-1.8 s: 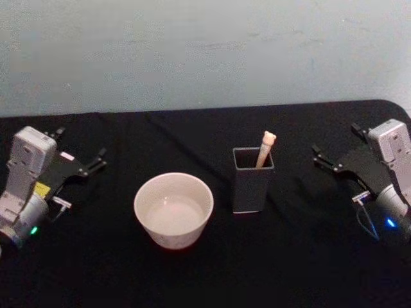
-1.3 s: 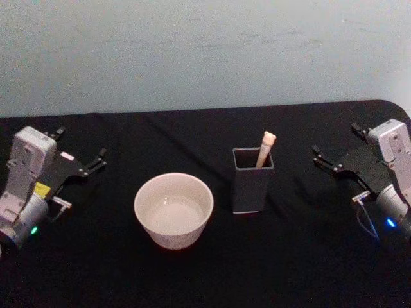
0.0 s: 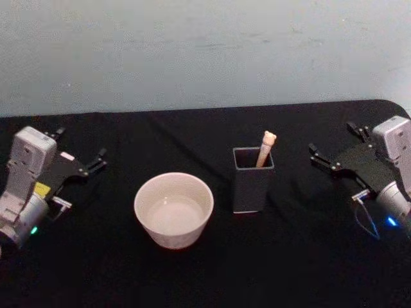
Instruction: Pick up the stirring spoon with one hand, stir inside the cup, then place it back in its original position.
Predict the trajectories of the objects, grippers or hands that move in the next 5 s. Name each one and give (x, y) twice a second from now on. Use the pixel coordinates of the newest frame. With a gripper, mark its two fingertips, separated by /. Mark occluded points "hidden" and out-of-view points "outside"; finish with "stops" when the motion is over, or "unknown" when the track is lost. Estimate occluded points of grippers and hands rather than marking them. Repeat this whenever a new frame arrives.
metal spoon with beige bear handle: (258, 168) (258, 168) (258, 168) (258, 168) (258, 168) (258, 168) (258, 168) (258, 168) (257, 164) (258, 140) (263, 110)
robot's right gripper: (313, 147)/(350, 126) (300, 143)/(333, 127) (271, 150)/(298, 135) (254, 149)/(280, 132) (248, 147)/(275, 129) (248, 147)/(275, 129) (251, 144)/(271, 131) (259, 140)/(266, 135) (258, 138)/(264, 133) (261, 109)/(268, 104) (275, 73)/(282, 68)

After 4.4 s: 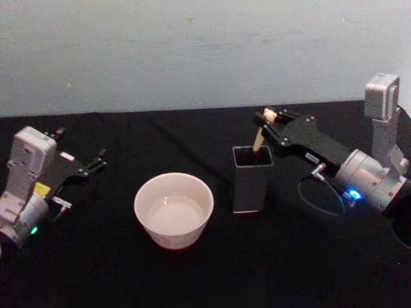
metal spoon with beige bear handle: (256, 147) (265, 112) (251, 105) (219, 118) (189, 147) (176, 169) (171, 178) (175, 180) (186, 189) (181, 198) (169, 194)
robot's right gripper: (260, 115)/(266, 110) (273, 79)/(280, 73) (258, 72)/(265, 66) (224, 83)/(231, 76) (187, 116)/(193, 108) (172, 141)/(178, 133) (166, 152)/(171, 145) (169, 155)/(174, 147) (183, 160)/(188, 152) (176, 174)/(181, 165) (161, 170)/(166, 162)

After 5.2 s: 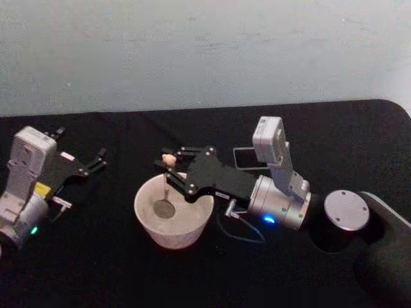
metal spoon with beige bear handle: (166, 188) (180, 181) (185, 196) (172, 201) (172, 186) (185, 180) (187, 191) (176, 199) (168, 189) (174, 179) (185, 177)
robot's right gripper: (159, 162)/(164, 154) (174, 157)/(179, 148) (182, 171)/(187, 162) (165, 179)/(170, 170) (160, 159)/(165, 151) (181, 152)/(186, 144) (186, 168)/(191, 159) (168, 174)/(173, 165) (158, 164)/(163, 156) (170, 152)/(176, 144) (180, 151)/(185, 143)

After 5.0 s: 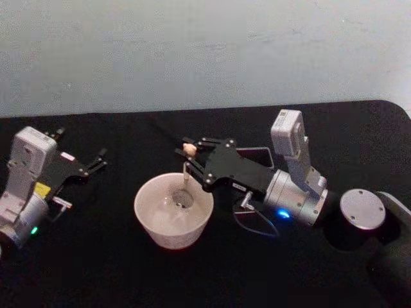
metal spoon with beige bear handle: (185, 177) (187, 169) (201, 140) (231, 122) (259, 118) (264, 130) (258, 147) (252, 167) (250, 173) (250, 173) (254, 171)
robot's right gripper: (180, 151)/(185, 143) (183, 142)/(188, 134) (198, 111)/(204, 102) (233, 87)/(240, 79) (268, 87)/(275, 79) (268, 102)/(274, 94) (256, 124)/(262, 116) (249, 144)/(255, 137) (248, 149)/(253, 142) (248, 149)/(254, 142) (241, 154)/(258, 135)

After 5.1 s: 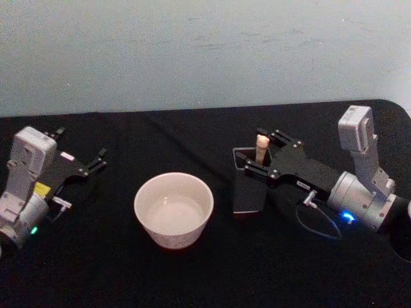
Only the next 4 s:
robot's right gripper: (240, 155)/(259, 134) (237, 159)/(263, 130) (264, 104)/(296, 79) (297, 112)/(334, 98) (284, 144)/(318, 130) stops

